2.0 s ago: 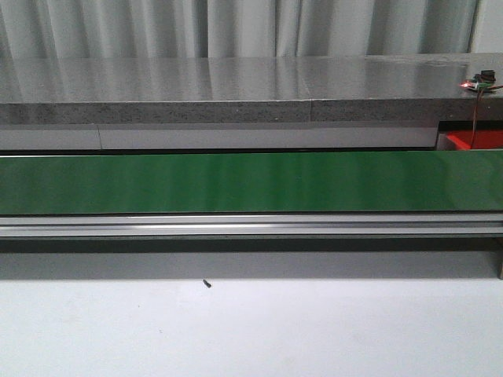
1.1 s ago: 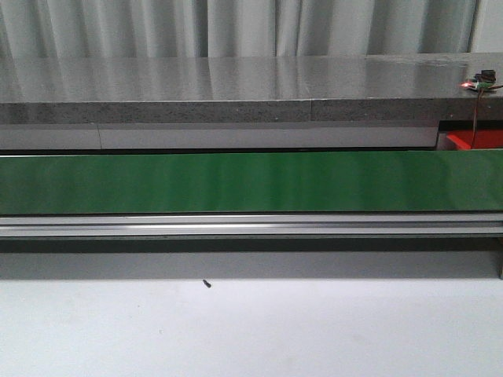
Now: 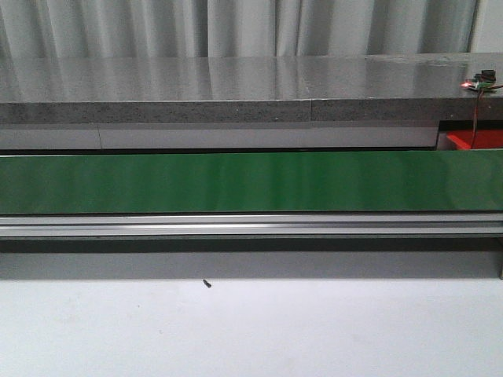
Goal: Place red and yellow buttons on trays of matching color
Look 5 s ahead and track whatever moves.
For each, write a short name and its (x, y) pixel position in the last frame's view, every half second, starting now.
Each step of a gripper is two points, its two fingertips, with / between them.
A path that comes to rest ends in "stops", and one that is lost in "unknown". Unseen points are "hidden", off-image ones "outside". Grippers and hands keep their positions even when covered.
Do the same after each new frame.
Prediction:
yellow push button: hidden hidden hidden hidden hidden hidden hidden hidden (6, 152) (28, 151) (54, 150)

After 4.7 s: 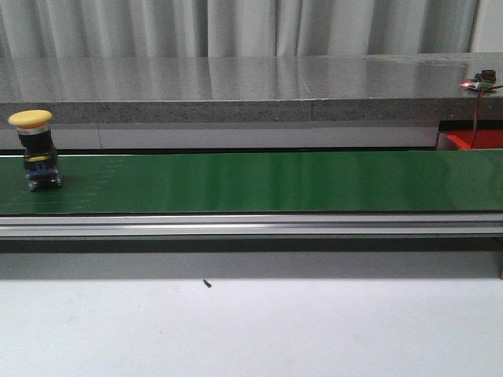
yellow push button: (39, 151) (64, 150) (93, 150) (116, 149) (145, 149) (173, 149) (198, 148) (224, 148) (249, 148) (275, 148) (303, 147)
red push button: hidden hidden hidden hidden hidden hidden hidden hidden (1, 165) (6, 154) (27, 150)
robot's right gripper: outside outside outside outside outside outside outside outside outside outside (406, 76)/(456, 83)

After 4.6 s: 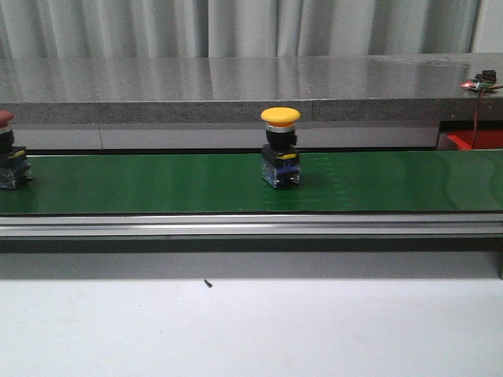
yellow push button: (281, 148) (309, 147) (337, 147) (375, 126) (420, 91) hidden hidden hidden hidden hidden hidden
red push button: (8, 151) (32, 150) (56, 149) (83, 149) (112, 149) (140, 149) (171, 148) (203, 148) (234, 148) (263, 147) (290, 147)
robot's right gripper: outside (393, 81)/(444, 89) (343, 122)/(391, 127) (344, 128)/(373, 130) (356, 88)/(384, 89) (476, 39)/outside outside outside stops

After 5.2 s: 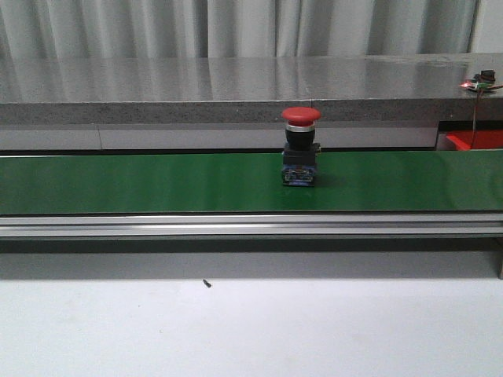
red push button: (301, 147) (334, 147) (367, 146) (400, 146) (431, 145) (464, 125) (493, 98) hidden hidden hidden hidden
robot's right gripper: outside outside outside (452, 106)/(500, 108) (432, 132)/(473, 130) (432, 140)/(456, 139) outside outside outside outside outside

